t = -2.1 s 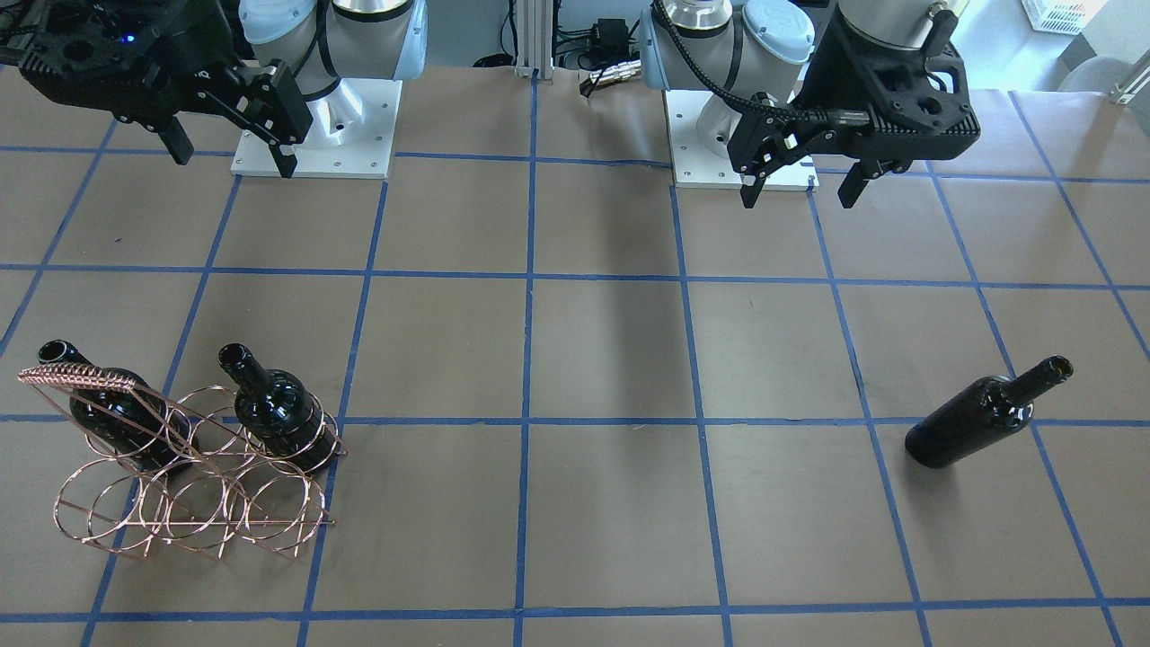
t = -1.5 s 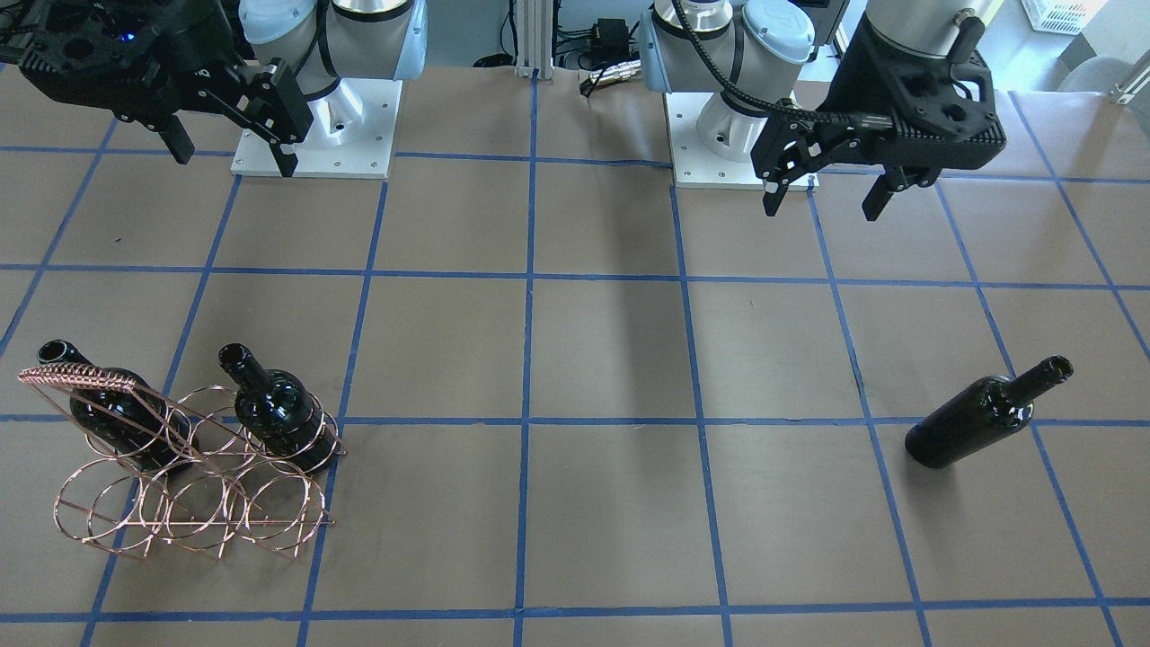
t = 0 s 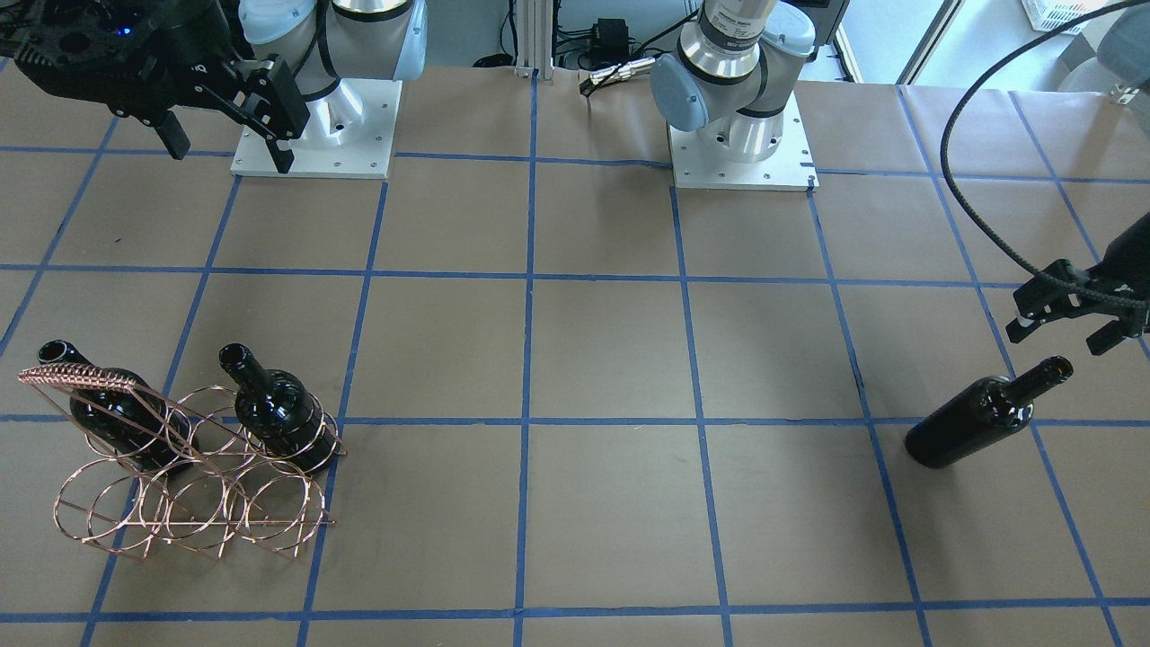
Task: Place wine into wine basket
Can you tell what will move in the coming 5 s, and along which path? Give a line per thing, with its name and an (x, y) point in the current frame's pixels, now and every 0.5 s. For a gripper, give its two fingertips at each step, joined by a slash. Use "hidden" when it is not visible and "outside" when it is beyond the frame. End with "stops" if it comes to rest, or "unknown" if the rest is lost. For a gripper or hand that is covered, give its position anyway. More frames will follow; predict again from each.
dark wine bottle: (979, 415) (979, 415) (979, 415) (979, 415) (979, 415) (979, 415) (980, 414) (981, 412) (952, 397) (887, 377) (753, 346)
robot's left gripper: (1087, 346)/(1012, 334) (1070, 381)/(1000, 370) (1057, 390)/(995, 380) (1057, 389)/(1000, 382) (1055, 392)/(1003, 386) (1054, 395)/(1005, 389) (1047, 395)/(1010, 391) (1043, 391)/(1017, 388) (1039, 378)/(1012, 376) (941, 340)/(914, 340) (789, 304)/(761, 307)

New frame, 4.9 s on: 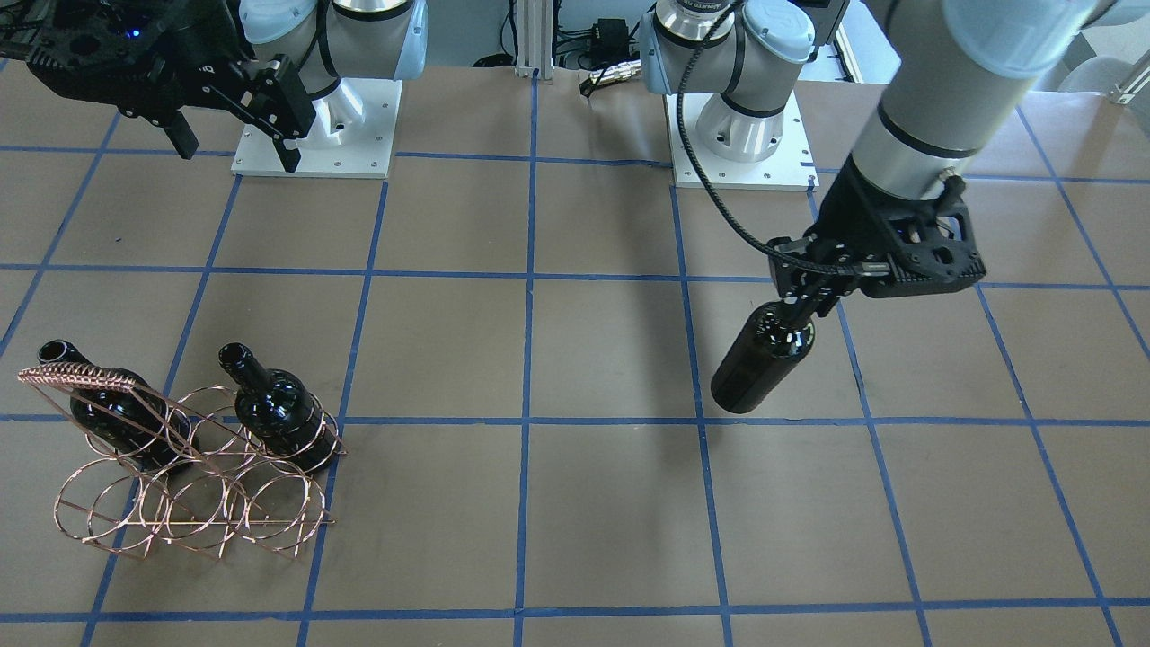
dark wine bottle: (767, 352) (690, 322) (647, 290) (613, 264) (595, 264) (592, 268) (590, 271) (588, 275) (584, 272) stops
robot's left gripper: (816, 311)/(789, 314) (718, 273)/(690, 278) (663, 229)/(637, 235) (635, 218)/(611, 224) (616, 225)/(592, 230) (612, 227)/(589, 232) (610, 235)/(586, 240) (608, 235)/(584, 240) (605, 235)/(581, 240) (600, 233)/(577, 238) (608, 229)/(569, 238)

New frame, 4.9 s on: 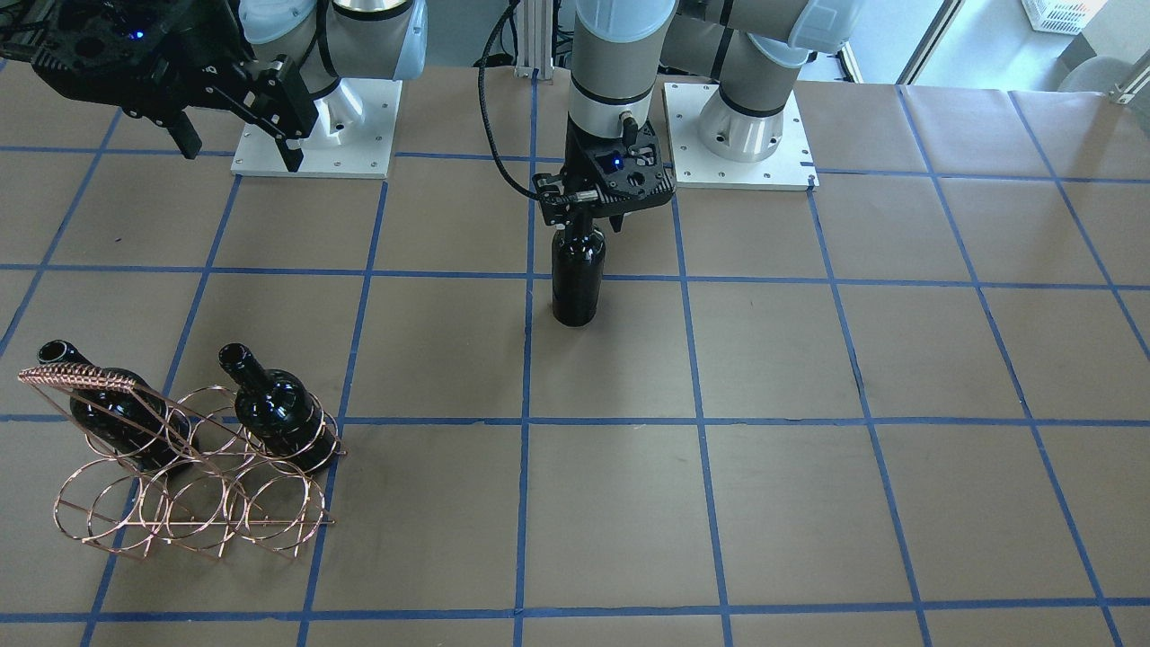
dark wine bottle: (579, 268) (579, 268) (579, 268) (579, 268) (579, 268) (579, 268) (579, 268) (578, 269) (576, 274) (533, 280) (397, 290)
robot's left gripper: (604, 231)/(574, 238) (631, 218)/(561, 234) (738, 206)/(657, 215) (878, 190)/(793, 204) (965, 183)/(874, 192) (1029, 183)/(936, 184) (1029, 181)/(938, 181) (1022, 181)/(932, 181) (1015, 180)/(925, 179) (998, 177)/(911, 177) (965, 174)/(884, 173)
robot's right gripper: (294, 165)/(198, 153) (293, 166)/(198, 152) (296, 163)/(203, 145) (379, 164)/(291, 143) (512, 199)/(432, 178) (593, 208)/(524, 191) (611, 216)/(555, 210) (602, 222)/(570, 219) (595, 222)/(570, 220) (502, 201)/(474, 196) (280, 176)/(247, 171)

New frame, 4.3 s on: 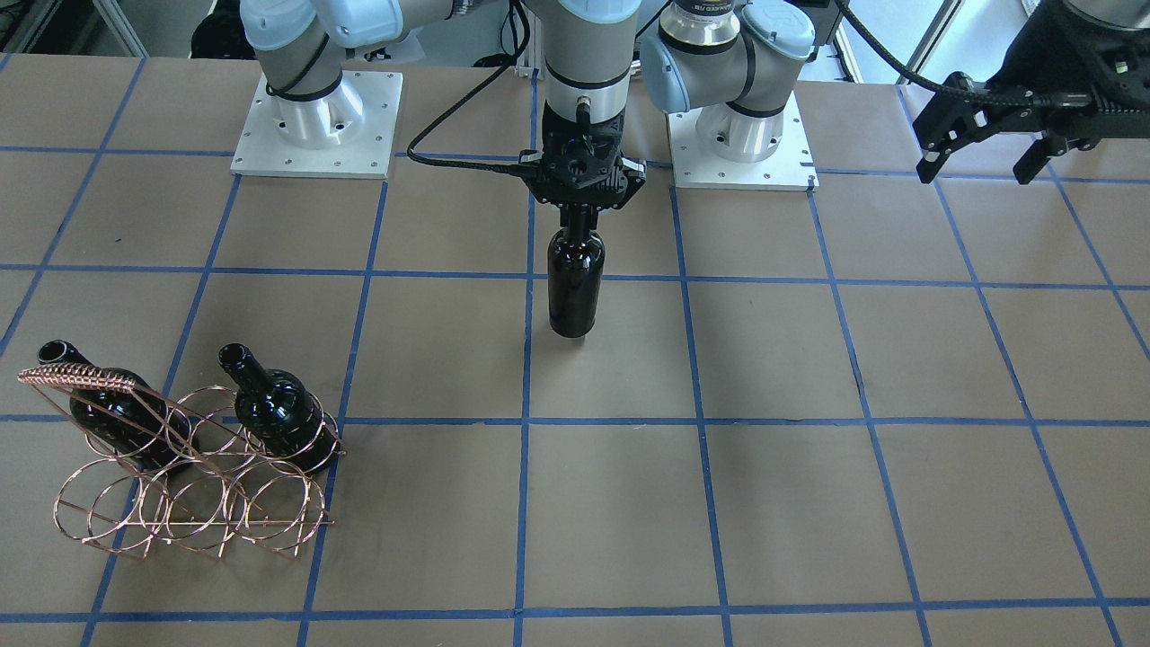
dark wine bottle: (575, 277) (439, 287) (303, 297) (167, 307) (160, 331) (165, 358) (170, 382) (179, 393) (187, 404) stops
robot's left gripper: (1005, 178)/(917, 177) (975, 175)/(893, 175) (953, 172)/(874, 170) (950, 171)/(871, 169) (951, 169)/(871, 167) (944, 165)/(866, 169) (872, 158)/(797, 172) (864, 162)/(785, 182) (868, 180)/(784, 192) (866, 187)/(780, 196) (860, 187)/(775, 194)
robot's right gripper: (551, 211)/(525, 207) (347, 181)/(316, 176) (186, 167)/(151, 163) (134, 228)/(97, 225) (134, 301)/(97, 299) (135, 318)/(98, 317) (131, 323)/(95, 323) (152, 338)/(118, 339) (162, 346)/(128, 348) (161, 324)/(94, 326) (161, 175)/(45, 175)

